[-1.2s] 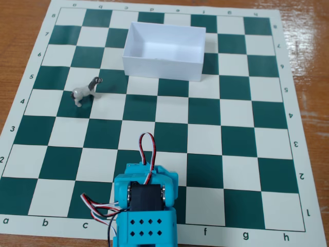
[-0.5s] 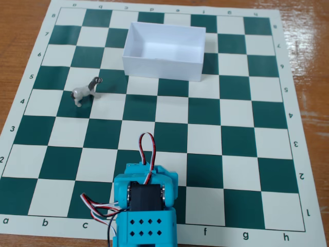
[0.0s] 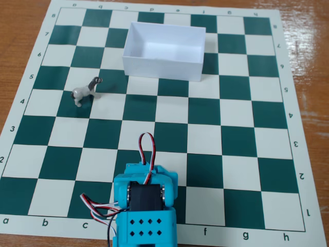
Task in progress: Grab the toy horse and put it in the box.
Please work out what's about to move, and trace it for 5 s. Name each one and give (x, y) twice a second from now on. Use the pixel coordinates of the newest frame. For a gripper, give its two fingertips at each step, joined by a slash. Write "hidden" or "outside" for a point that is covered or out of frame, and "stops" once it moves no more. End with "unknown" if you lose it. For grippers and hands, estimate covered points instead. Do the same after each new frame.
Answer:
gray and white toy horse: (85, 92) (85, 92) (85, 92) hidden hidden hidden hidden hidden hidden hidden (146, 57)
gripper: outside (143, 228)/(145, 221) (118, 168)/(128, 149) (106, 160)/(116, 145) (104, 158)/(113, 143) (108, 158)/(117, 143) (107, 156)/(108, 155) (112, 58)/(112, 56) (159, 59)/(159, 58) (153, 61)/(156, 41) (149, 134)/(149, 134)

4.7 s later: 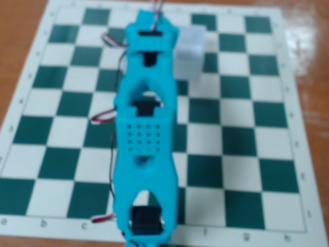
gripper: (153, 74)/(154, 68) (148, 190)/(148, 190) outside outside outside stops

